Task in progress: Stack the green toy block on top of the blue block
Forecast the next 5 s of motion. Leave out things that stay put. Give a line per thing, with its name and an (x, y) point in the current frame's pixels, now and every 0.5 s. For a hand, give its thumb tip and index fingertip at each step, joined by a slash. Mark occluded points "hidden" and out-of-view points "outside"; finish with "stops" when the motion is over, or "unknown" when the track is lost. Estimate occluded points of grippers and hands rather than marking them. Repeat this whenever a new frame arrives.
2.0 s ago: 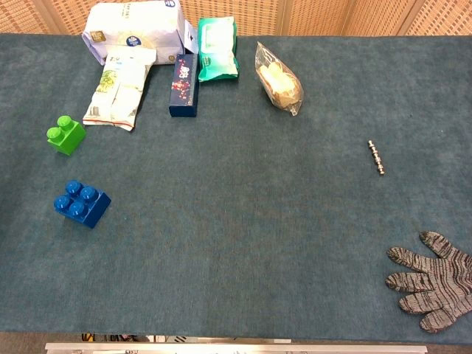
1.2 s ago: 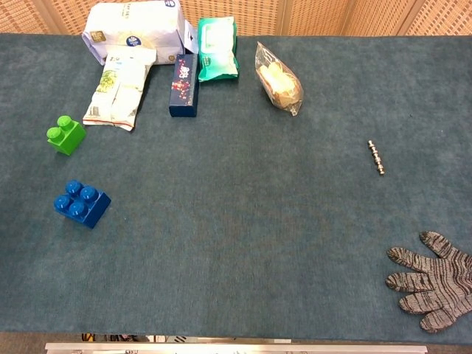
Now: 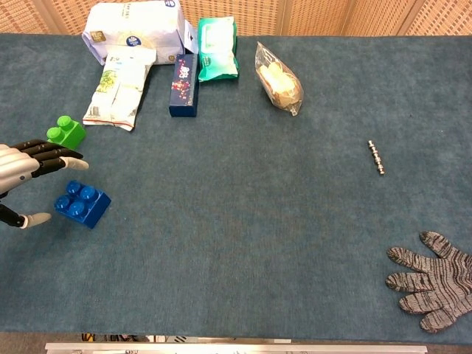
blue toy block: (83, 204) (83, 204) (84, 204) (94, 198) (123, 181) (149, 169) (148, 158) stops
five-fingered robot hand: (50, 216)/(88, 166) (60, 222)/(95, 172) (71, 222)/(100, 183) (87, 215)/(113, 182) (115, 198)/(143, 168) (141, 185)/(168, 157) (141, 173)/(166, 145) (133, 171)/(163, 139) (117, 162)/(152, 120) (88, 144)/(120, 101) (69, 145)/(103, 108)

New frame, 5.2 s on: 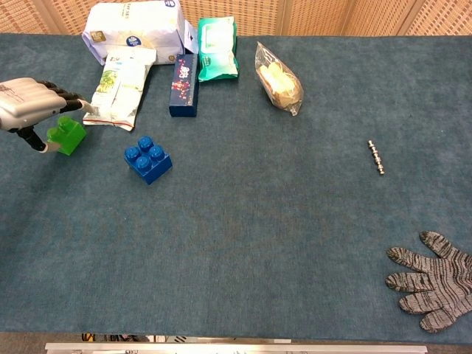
green toy block: (66, 136) (66, 136) (67, 134) (67, 134) (73, 131) (89, 130) (109, 131) (119, 135) (125, 139) stops
five-fingered robot hand: (60, 146)/(94, 111) (58, 148)/(86, 119) (59, 147)/(85, 120) (59, 147)/(82, 121) (65, 144)/(88, 118) (79, 144)/(105, 116) (99, 145)/(127, 117) (109, 149)/(138, 122) (114, 153)/(143, 126) stops

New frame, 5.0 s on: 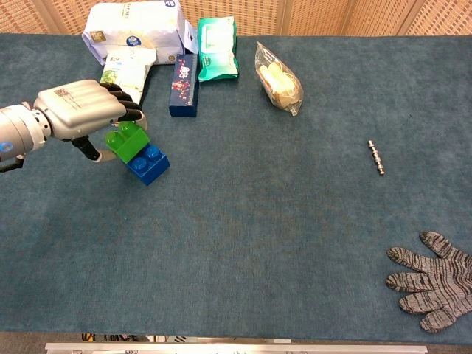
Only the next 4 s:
five-fingered robot hand: (116, 156)/(146, 128) (117, 157)/(147, 131) (117, 160)/(148, 133) (119, 162)/(150, 136) (119, 163)/(149, 137) (118, 164)/(147, 137) (105, 153)/(144, 107) (55, 117)/(68, 55) outside

